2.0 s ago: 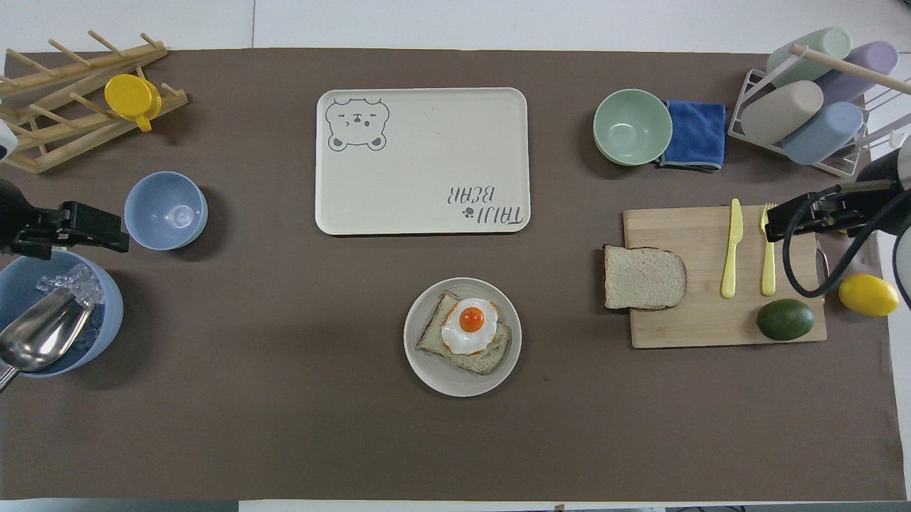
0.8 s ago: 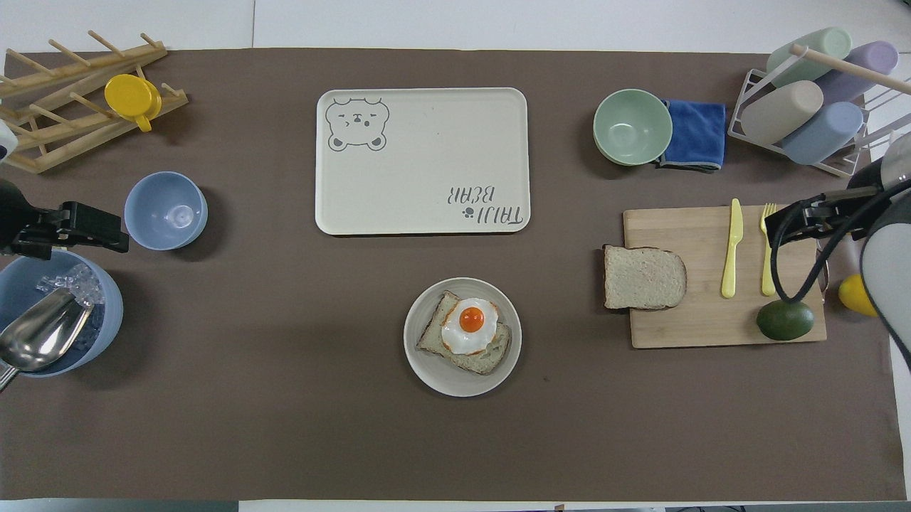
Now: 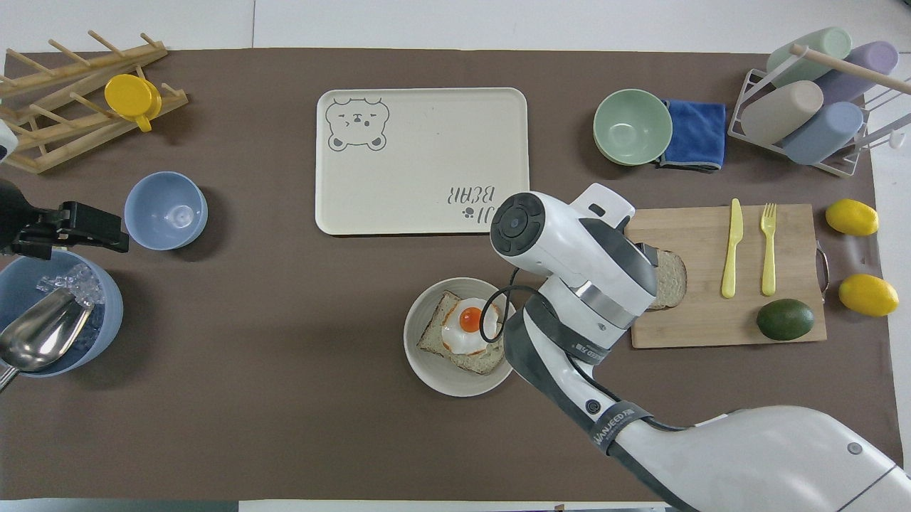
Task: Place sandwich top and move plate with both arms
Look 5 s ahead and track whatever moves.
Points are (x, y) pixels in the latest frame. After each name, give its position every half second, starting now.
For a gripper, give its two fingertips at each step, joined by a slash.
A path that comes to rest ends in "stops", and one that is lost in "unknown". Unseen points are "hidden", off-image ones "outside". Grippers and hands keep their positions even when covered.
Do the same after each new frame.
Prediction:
plain bread slice: (643, 277) (643, 277) (643, 277) (637, 278) (599, 299) (536, 301) (486, 311) (469, 322) stops
robot's left gripper: (119, 242)/(46, 250) (119, 242)/(46, 250) (120, 242)/(47, 250) (120, 242)/(47, 250) (120, 242)/(47, 250) (119, 242)/(45, 250) (118, 242)/(45, 250) (118, 240)/(44, 248) (108, 237)/(35, 247) stops
robot's right gripper: (634, 265)/(581, 271) (636, 269)/(586, 273) (639, 274)/(598, 278) (636, 276)/(622, 279) (599, 292)/(592, 294) (527, 294)/(520, 296) (487, 309)/(481, 311) (479, 322)/(473, 324) (472, 323)/(466, 325) (466, 319)/(450, 323) (448, 320)/(395, 328)

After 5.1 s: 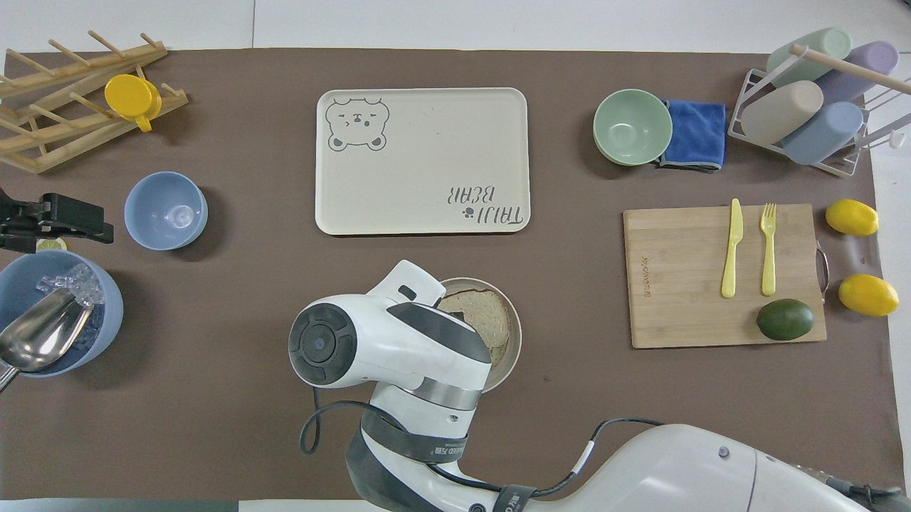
robot's left gripper: (104, 232)/(31, 242) (119, 229)/(49, 238) (212, 239)/(151, 244) (330, 282)/(277, 278) (390, 324)/(340, 320) (404, 328)/(359, 324) (413, 331)/(373, 329) (416, 335)/(386, 333) (413, 334)/(392, 333) (413, 333)/(401, 333) (410, 331)/(407, 331)
robot's right gripper: (449, 313)/(393, 319) (541, 250)/(475, 249) (738, 209)/(665, 201) (819, 223)/(742, 221) (847, 248)/(770, 244) (853, 247)/(778, 241) (862, 222)/(788, 220) stops

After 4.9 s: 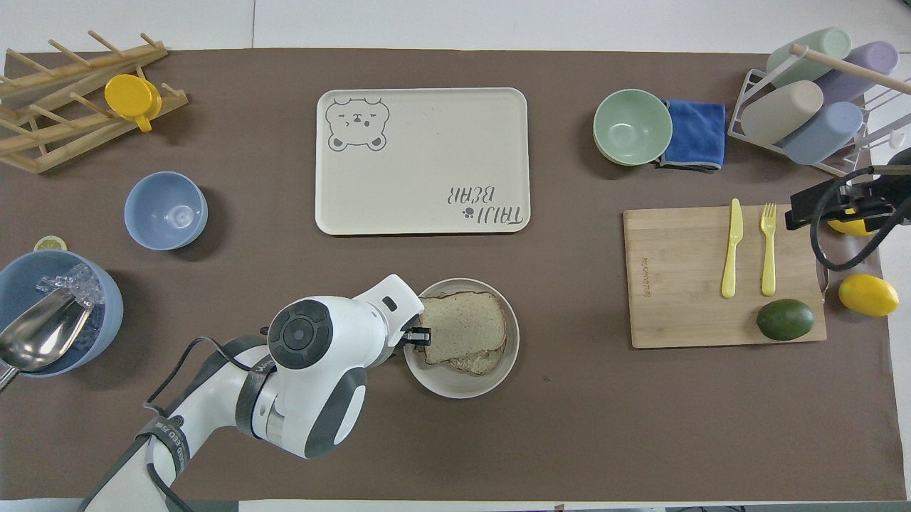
plain bread slice: (461, 327) (453, 311) (432, 263) (406, 171) (400, 131) (414, 137) (420, 145) stops
round white plate: (460, 338) (450, 324) (431, 278) (409, 188) (405, 149) (418, 153) (424, 159) stops
bread slice with fried egg: (461, 336) (452, 321) (432, 275) (410, 184) (405, 143) (418, 147) (424, 154) stops
robot's left gripper: (410, 331)/(407, 331) (405, 327)/(403, 327) (374, 287)/(372, 287) (344, 193)/(342, 194) (352, 154)/(350, 155) (371, 166)/(369, 167) (373, 165)/(360, 172) (328, 140)/(282, 161) (183, 168)/(123, 181) (128, 228)/(58, 237) (126, 224)/(53, 229)

